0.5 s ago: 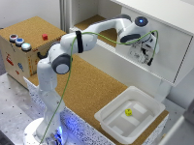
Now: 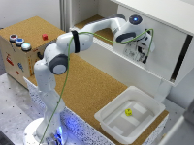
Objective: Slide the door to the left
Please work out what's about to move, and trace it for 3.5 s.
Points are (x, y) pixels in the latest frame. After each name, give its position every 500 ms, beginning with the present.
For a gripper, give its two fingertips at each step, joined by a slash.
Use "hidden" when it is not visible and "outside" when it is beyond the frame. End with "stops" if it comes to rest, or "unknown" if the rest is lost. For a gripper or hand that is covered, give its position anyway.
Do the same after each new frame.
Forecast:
white sliding cabinet door: (146, 42) (140, 39) (133, 36) (130, 34) (126, 32) (116, 27) (107, 23) (102, 21)
gripper: (143, 48)/(140, 47) (136, 45)/(133, 44) (129, 42)/(126, 41) (124, 39)/(121, 38) (121, 38)/(118, 37) (111, 32)/(108, 31) (102, 28)/(100, 27) (94, 24)/(91, 23)

